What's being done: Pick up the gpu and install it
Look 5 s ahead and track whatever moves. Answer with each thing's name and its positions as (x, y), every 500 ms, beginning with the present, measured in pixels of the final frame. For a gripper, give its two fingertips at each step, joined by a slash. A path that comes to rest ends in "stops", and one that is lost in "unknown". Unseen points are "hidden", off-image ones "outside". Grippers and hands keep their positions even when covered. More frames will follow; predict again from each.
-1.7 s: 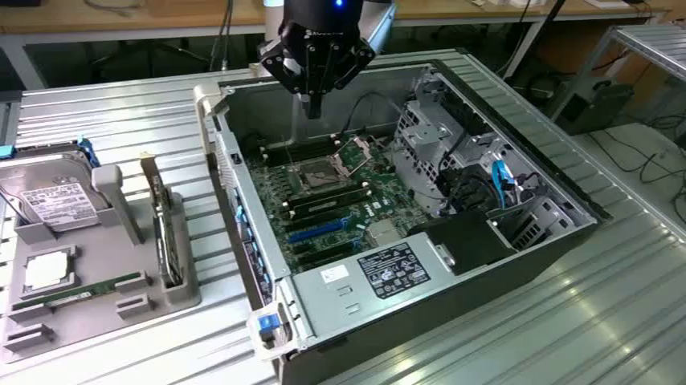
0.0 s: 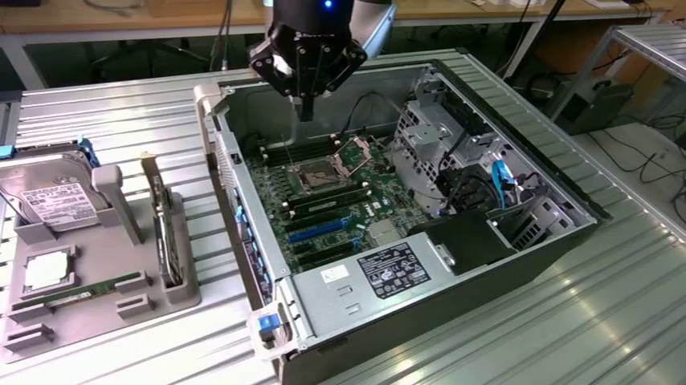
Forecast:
gripper: (366, 117)/(365, 117) (351, 121)/(351, 121) (332, 125)/(332, 125) (309, 131)/(309, 131) (293, 134)/(292, 134) (274, 139)/(274, 139) (256, 145)/(255, 145) (237, 150)/(236, 150) (223, 154)/(223, 154) stops

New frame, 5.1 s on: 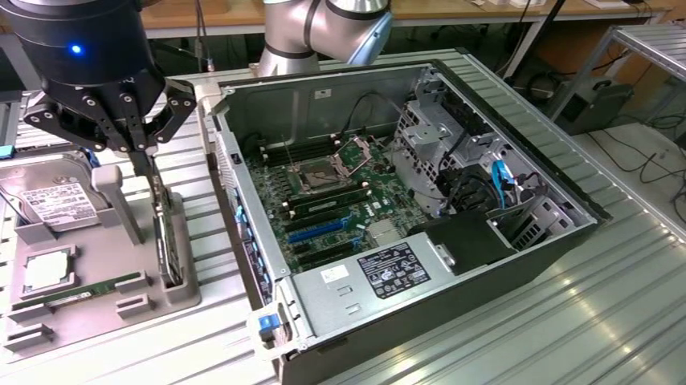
gripper: (223, 154)/(223, 154) (229, 154)/(217, 155) (234, 154)/(211, 156) (230, 160)/(206, 162) (226, 167)/(203, 169) (228, 175)/(205, 177) (229, 181)/(207, 183) (230, 186)/(208, 188) (231, 191)/(209, 193) (232, 196)/(211, 198) (233, 202)/(212, 204)

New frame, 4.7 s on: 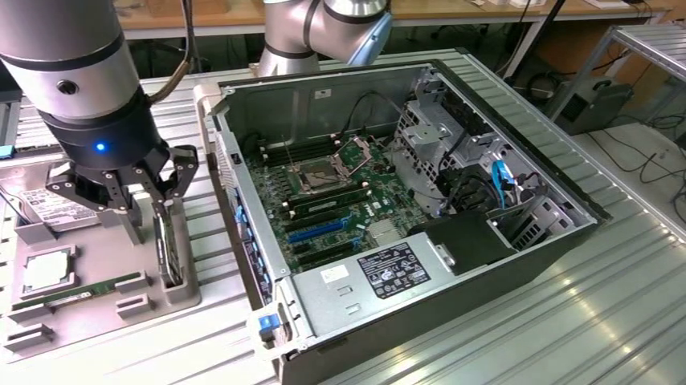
gripper: (232, 199)/(211, 201) (233, 204)/(213, 206) (235, 210)/(215, 212) (236, 213)/(216, 216) (236, 216)/(217, 218) (236, 216)/(217, 219) stops

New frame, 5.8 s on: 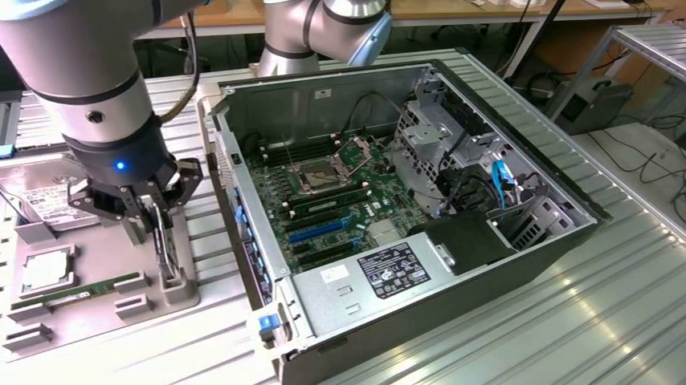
graphics card: (160, 219) (157, 210) (154, 201) (151, 191) (150, 181) (152, 169) (160, 155) (178, 137) (208, 128) (236, 122) (264, 120)
gripper: (232, 208)/(220, 209) (230, 197)/(218, 199) (229, 185)/(216, 187) (229, 172)/(215, 174) (230, 160)/(216, 161) (235, 148)/(220, 149) (244, 134)/(229, 136) (260, 119)/(244, 120) (286, 108)/(270, 109) (306, 106)/(291, 107) (327, 104)/(313, 105)

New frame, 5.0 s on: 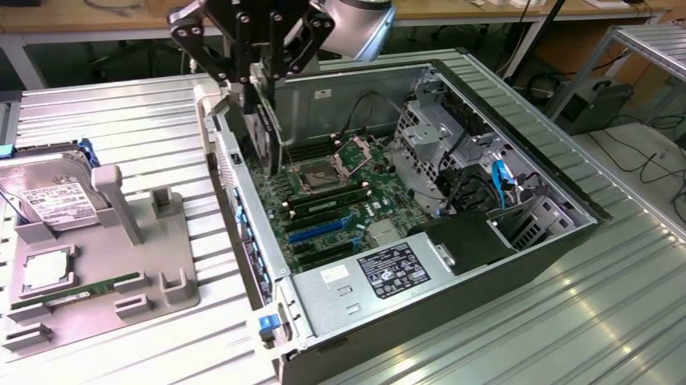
graphics card: (264, 120) (285, 120) (305, 121) (326, 122) (342, 122) (351, 123) (357, 124) stops
gripper: (327, 104)/(313, 105) (349, 102)/(335, 103) (373, 106)/(360, 107) (391, 111)/(379, 112) (408, 115)/(396, 116) (422, 119)/(410, 120) (424, 121)/(413, 122) stops

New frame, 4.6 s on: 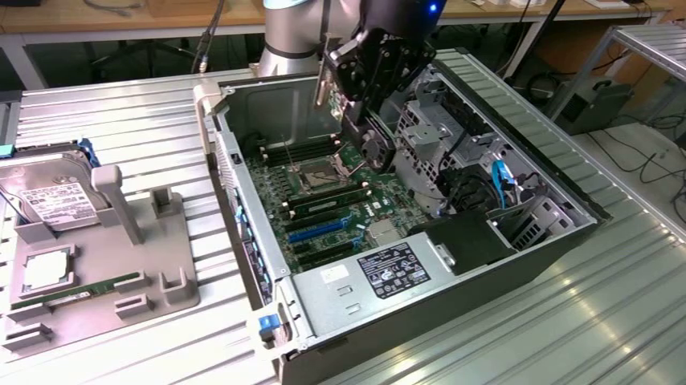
graphics card: (359, 123) (359, 123) (359, 124) (358, 125) (356, 127) (353, 129) (352, 130) (350, 132) (349, 133) stops
gripper: (424, 121)/(413, 122) (426, 121)/(416, 123) (427, 121)/(418, 125) (426, 123)/(417, 127) (425, 124)/(418, 129) (423, 126)/(418, 133) (422, 127)/(418, 134) (421, 129)/(418, 136) (420, 130)/(418, 138) stops

